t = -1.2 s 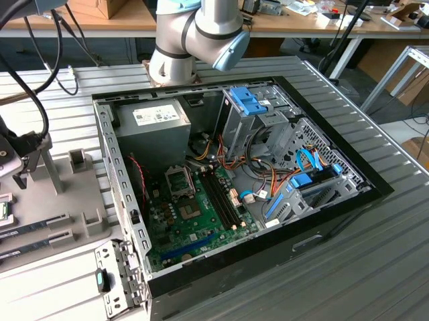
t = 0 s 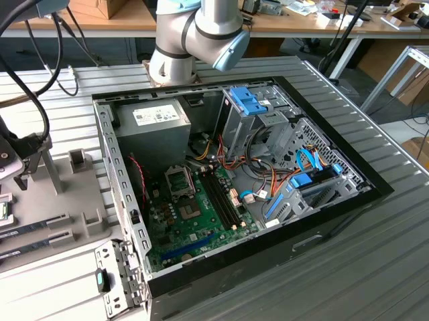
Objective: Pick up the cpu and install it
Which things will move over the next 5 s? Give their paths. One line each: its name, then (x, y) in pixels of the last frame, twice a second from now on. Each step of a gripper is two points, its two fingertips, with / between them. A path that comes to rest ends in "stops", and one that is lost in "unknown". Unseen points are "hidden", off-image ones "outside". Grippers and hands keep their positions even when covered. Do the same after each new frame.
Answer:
gripper: (24, 186)/(0, 190) (24, 186)/(1, 190) (25, 187)/(1, 191) (24, 187)/outside (21, 188)/outside (21, 188)/outside (21, 188)/outside (20, 188)/outside (18, 189)/outside stops

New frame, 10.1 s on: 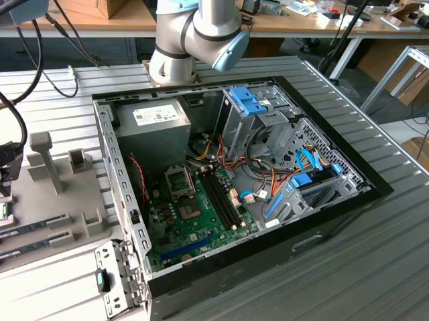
gripper: (7, 192)/outside (6, 193)/outside (5, 193)/outside (4, 193)/outside (3, 193)/outside (2, 193)/outside (0, 192)/outside outside stops

